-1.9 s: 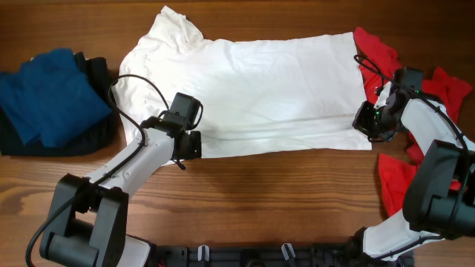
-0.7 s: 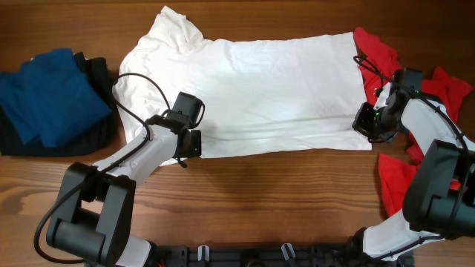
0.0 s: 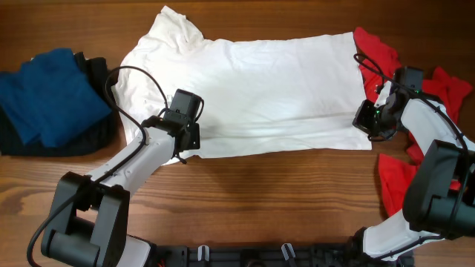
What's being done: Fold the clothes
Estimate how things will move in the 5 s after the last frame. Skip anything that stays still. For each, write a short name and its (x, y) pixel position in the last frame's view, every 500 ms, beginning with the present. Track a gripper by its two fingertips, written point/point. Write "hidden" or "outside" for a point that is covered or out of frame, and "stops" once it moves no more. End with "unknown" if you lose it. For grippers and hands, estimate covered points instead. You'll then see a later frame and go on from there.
white t-shirt: (236, 96) (235, 96) (235, 96) (235, 96) (235, 96) (235, 96) (236, 97) (239, 107) (244, 120) stops
robot's left gripper: (179, 135)/(179, 135) (172, 116)/(174, 116) (170, 114)/(175, 113) (166, 115)/(166, 115) (157, 108)/(167, 106) (152, 137)/(165, 135) (153, 136)/(166, 133) (153, 146)/(160, 145) (151, 163)/(151, 162) (139, 152)/(160, 143) (142, 147)/(164, 138)
robot's right gripper: (358, 125)/(358, 125) (356, 114)/(357, 114) (353, 110)/(361, 115) (358, 102)/(360, 104) (357, 102)/(362, 107) (353, 125)/(367, 134) (357, 132)/(360, 134) (369, 155)/(370, 155) (376, 168)/(376, 168) (378, 138)/(385, 142) (389, 82)/(390, 82)

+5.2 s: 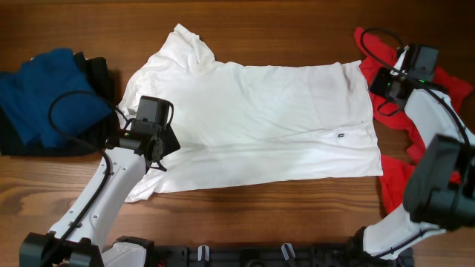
red garment: (422, 130) (422, 132) (433, 148) (434, 148) stops
robot's left gripper: (144, 148)/(165, 138) (144, 149)/(165, 140) (145, 150)/(165, 141) (146, 143)/(167, 135) (134, 88)/(160, 81) (135, 55)/(160, 50) (138, 58)/(162, 55) (162, 65)/(162, 65) (160, 67)/(160, 67) stops
robot's right gripper: (380, 83)/(380, 84) (373, 88)/(373, 88) (430, 111)/(434, 115) (399, 99)/(406, 107) (365, 89)/(381, 99) (344, 103)/(361, 111) (344, 104)/(361, 113) (346, 102)/(363, 110) (350, 76)/(372, 84) (352, 75)/(373, 84) (358, 59)/(379, 69)

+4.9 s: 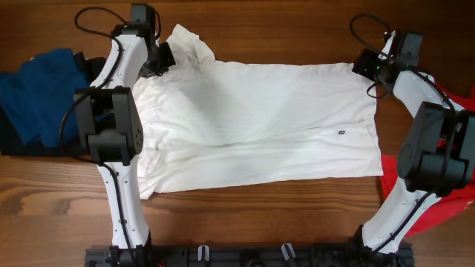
white t-shirt: (246, 123) (246, 123) (246, 123) (246, 123) (246, 123) (245, 129) (243, 135) (244, 144) (246, 151) stops
robot's left gripper: (160, 68)/(160, 68) (160, 69)/(160, 69) (160, 70)/(160, 70) (160, 70)/(160, 70) (160, 72)/(160, 72) (154, 78)/(154, 78) (139, 87)/(139, 87) (137, 113)/(137, 113) (138, 131)/(138, 131) (144, 155)/(144, 155) (145, 165)/(145, 165)
robot's right gripper: (357, 61)/(378, 70) (355, 64)/(376, 72) (355, 64)/(371, 70) (362, 71)/(364, 71) (362, 73)/(362, 73) (376, 86)/(376, 86) (379, 99)/(379, 99) (381, 111)/(381, 111) (383, 123)/(383, 123) (386, 129)/(387, 129) (384, 138)/(384, 139)

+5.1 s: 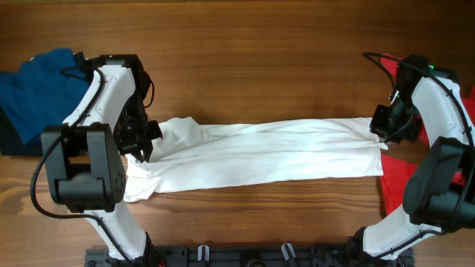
robot's left gripper: (145, 165)/(145, 165) (139, 165)/(149, 162) (176, 129)/(185, 125) (184, 121)/(194, 116) (183, 120)/(193, 114) (189, 127)/(192, 125) (188, 131)/(191, 129) (189, 127)/(191, 126) (189, 128)/(190, 127) (201, 140)/(202, 139) (210, 151)/(210, 151)

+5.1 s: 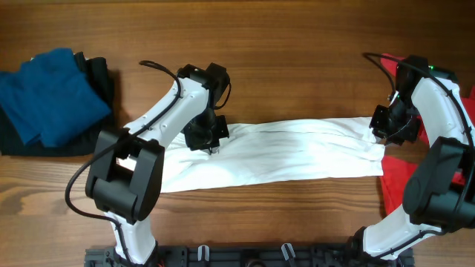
white t-shirt: (247, 154) (247, 154) (247, 154) (247, 154) (247, 154) (247, 154) (247, 154) (247, 151) (244, 148) (241, 146) (240, 145)
robot's left gripper: (211, 151)/(211, 151) (222, 150)/(222, 150) (226, 152)/(229, 152) (228, 139)/(233, 139) (212, 154)/(217, 153) (199, 159)/(202, 158) (169, 152)/(176, 148) (151, 170)/(160, 163) (136, 144)/(146, 137) (135, 159)/(150, 150) (136, 161)/(155, 151)
robot's right gripper: (379, 141)/(385, 143) (378, 141)/(384, 143) (378, 141)/(384, 143) (374, 140)/(387, 144) (361, 145)/(380, 153) (359, 145)/(379, 153) (359, 145)/(379, 153) (359, 147)/(379, 155) (357, 146)/(381, 155) (344, 149)/(366, 159) (342, 153)/(368, 164)

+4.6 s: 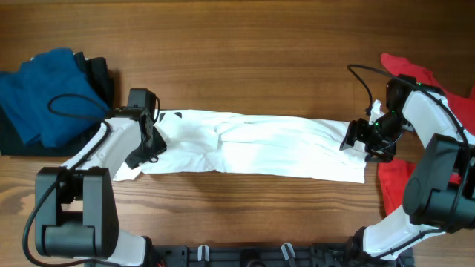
white t-shirt: (240, 145) (240, 145) (239, 145) (252, 144) (262, 142) (248, 143) (238, 143) (234, 143) stops
red garment: (433, 148) (433, 148) (433, 148) (433, 148) (433, 148) (433, 146) (439, 140) (443, 136) stops
robot's left gripper: (135, 159)/(151, 150) (136, 161)/(156, 152) (136, 162)/(156, 152) (136, 153)/(159, 142) (141, 154)/(163, 143) stops
robot's right gripper: (342, 148)/(365, 159) (342, 154)/(367, 165) (352, 153)/(353, 153) (380, 134)/(380, 135) (386, 137)/(386, 137) (336, 124)/(337, 124) (291, 125)/(291, 125) (277, 126)/(278, 126) (271, 128)/(273, 128) (260, 133)/(269, 131) (261, 133)/(274, 130)

